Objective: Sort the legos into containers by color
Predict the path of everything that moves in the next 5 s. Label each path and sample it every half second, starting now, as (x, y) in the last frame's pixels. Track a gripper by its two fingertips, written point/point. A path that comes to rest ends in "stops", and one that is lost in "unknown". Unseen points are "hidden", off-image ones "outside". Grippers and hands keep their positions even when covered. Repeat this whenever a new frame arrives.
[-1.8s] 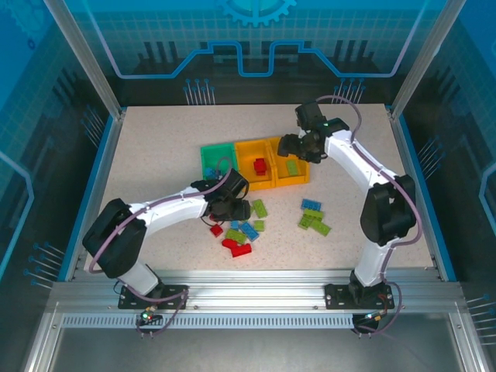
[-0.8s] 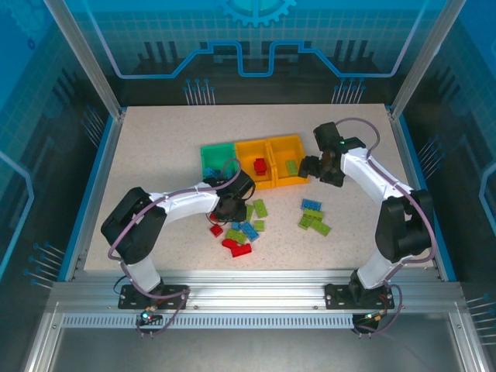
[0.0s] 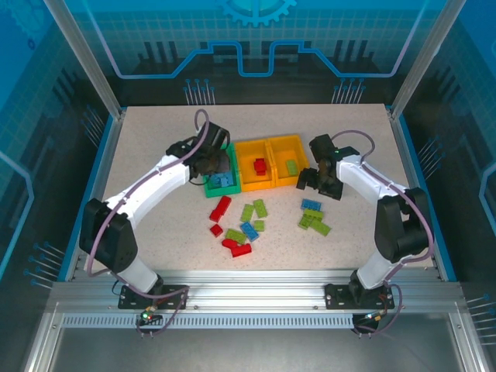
long blue lego brick: (311, 205) (311, 205) (308, 205) (304, 198) (289, 181) (245, 167) (225, 162) stops
robot's left gripper: (217, 164)/(223, 164) (213, 163)/(219, 162) (204, 159)/(226, 155) (196, 162)/(223, 158) (187, 180)/(213, 174) (180, 197)/(207, 190) (179, 208)/(205, 200) (208, 206)/(234, 211) (237, 216)/(254, 236) (244, 222)/(258, 242) (242, 222)/(255, 241)
robot's right gripper: (304, 188)/(328, 195) (298, 193)/(323, 201) (296, 199)/(318, 206) (299, 201)/(315, 205) (280, 167)/(296, 171) (228, 153)/(243, 157) (214, 152)/(233, 159) (216, 153)/(238, 160) (277, 146)/(298, 160) (328, 163)/(347, 183) (335, 172)/(353, 193)

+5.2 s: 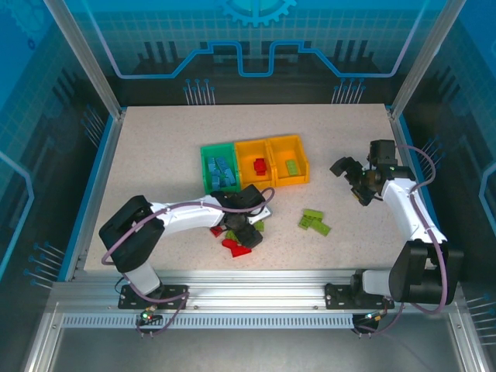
long green lego brick: (313, 215) (313, 215) (313, 215) (313, 215) (313, 215) (313, 215) (313, 214) (311, 201) (301, 168) (293, 163) (286, 164)
robot's left gripper: (242, 223)/(254, 240) (244, 226)/(254, 240) (247, 216)/(257, 230) (220, 171)/(235, 180) (209, 163)/(225, 166) (206, 165)/(231, 167) (198, 163)/(225, 163) (190, 179)/(217, 178) (187, 192)/(213, 190) (197, 207)/(223, 207) (206, 206)/(231, 212)
robot's right gripper: (335, 172)/(353, 193) (336, 171)/(353, 192) (335, 173)/(353, 194) (323, 177)/(343, 194) (304, 201)/(329, 209) (300, 211)/(324, 216) (303, 215)/(325, 218) (303, 203)/(320, 206) (293, 166)/(310, 170) (286, 160)/(303, 165) (282, 159)/(302, 166)

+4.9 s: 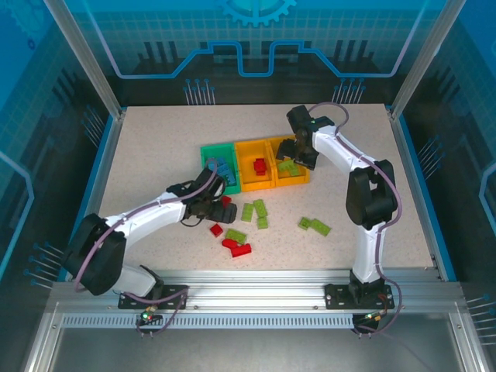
long red lego brick: (223, 205) hidden (223, 207) hidden hidden (248, 170) hidden (251, 160) stops
small green lego brick: (305, 222) (305, 222) (305, 222) (305, 222) (305, 222) (305, 222) (305, 222) (304, 223) (303, 222) (299, 219) (292, 199)
robot's left gripper: (204, 209)/(230, 214) (212, 204)/(232, 211) (220, 203)/(231, 207) (221, 201)/(229, 203) (243, 164)/(251, 166) (243, 166)/(255, 167) (237, 161)/(262, 161) (211, 169)/(238, 168) (198, 183)/(225, 181) (196, 182)/(223, 181) (191, 188)/(218, 185)
robot's right gripper: (282, 159)/(302, 166) (284, 154)/(306, 161) (291, 157)/(313, 165) (295, 155)/(317, 164) (300, 174)/(322, 183) (306, 202)/(330, 209) (297, 219)/(317, 225) (292, 223)/(312, 229) (292, 221)/(307, 224) (290, 218)/(302, 220) (287, 202)/(295, 202)

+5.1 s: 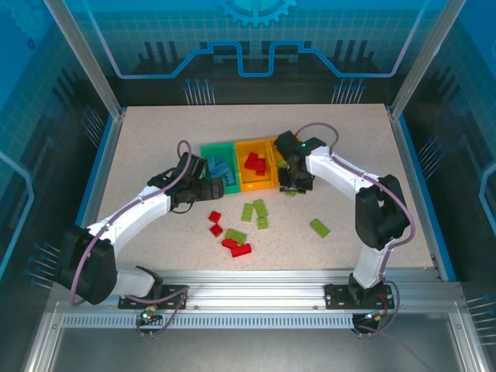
small green lego brick: (291, 191) (293, 165) (284, 171) stops
small red lego brick: (215, 216) (215, 216) hidden hidden hidden hidden hidden (248, 177) stops
robot's left gripper: (190, 191)/(217, 188) (193, 208)/(219, 206) (201, 213)/(225, 215) (207, 216)/(226, 219) (213, 214)/(222, 216) (221, 197)/(229, 198) (245, 159)/(253, 160) (244, 161)/(258, 162) (233, 155)/(259, 157) (220, 174)/(245, 175) (216, 174)/(242, 174)
robot's right gripper: (287, 191)/(295, 192) (287, 163)/(294, 165) (281, 161)/(301, 165) (287, 154)/(310, 161) (293, 157)/(316, 165) (297, 159)/(319, 167) (303, 192)/(326, 198) (302, 223)/(327, 225) (303, 228)/(328, 229) (309, 227)/(330, 225) (309, 230)/(319, 229)

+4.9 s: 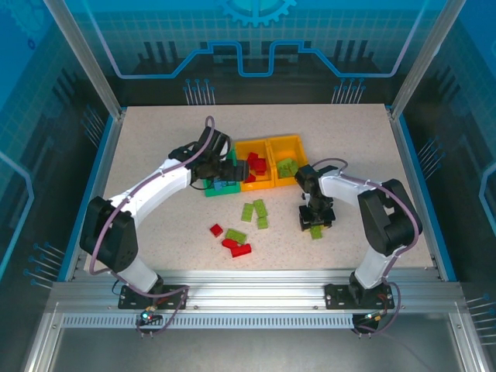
long green lego brick: (315, 229) (306, 212) (295, 170) (296, 166) (296, 167) (295, 167) (295, 167) (295, 167) (295, 167) (292, 174) (292, 174)
small red lego brick: (216, 230) (216, 230) (216, 230) (216, 230) (216, 230) (212, 233) (212, 232) (219, 219) (241, 177) (251, 164) (248, 172)
robot's left gripper: (217, 172)/(243, 173) (208, 184)/(235, 184) (198, 206)/(225, 205) (194, 225)/(220, 218) (197, 240)/(221, 229) (204, 238)/(224, 226) (207, 236)/(218, 230) (210, 224)/(217, 221) (235, 167)/(242, 165) (251, 158)/(258, 158) (239, 161)/(264, 161)
robot's right gripper: (308, 230)/(320, 229) (301, 212)/(309, 212) (290, 168)/(297, 170) (288, 162)/(298, 164) (282, 160)/(302, 163) (285, 155)/(306, 158) (298, 161)/(319, 165) (307, 161)/(327, 164) (307, 170)/(316, 170) (301, 181)/(309, 181) (296, 170)/(318, 173)

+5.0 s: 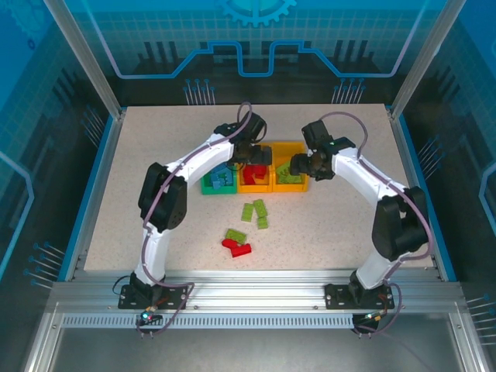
long red lego brick: (241, 250) (241, 250) (241, 250) hidden hidden hidden hidden (254, 161) (254, 159) stops
robot's left gripper: (239, 161)/(264, 161) (210, 163)/(237, 159) (179, 189)/(206, 182) (171, 199)/(199, 192) (171, 199)/(198, 190) (171, 208)/(197, 199) (186, 228)/(213, 219) (204, 253)/(231, 244) (215, 254)/(242, 242) (220, 254)/(243, 243) (224, 253)/(242, 245)
robot's right gripper: (296, 170)/(318, 173) (265, 215)/(291, 210) (229, 253)/(256, 240) (232, 258)/(257, 246) (239, 255)/(256, 247) (247, 226)/(264, 220) (248, 167)/(265, 164) (247, 158)/(265, 155) (244, 161)/(268, 157) (259, 154)/(285, 151) (265, 154)/(291, 152)

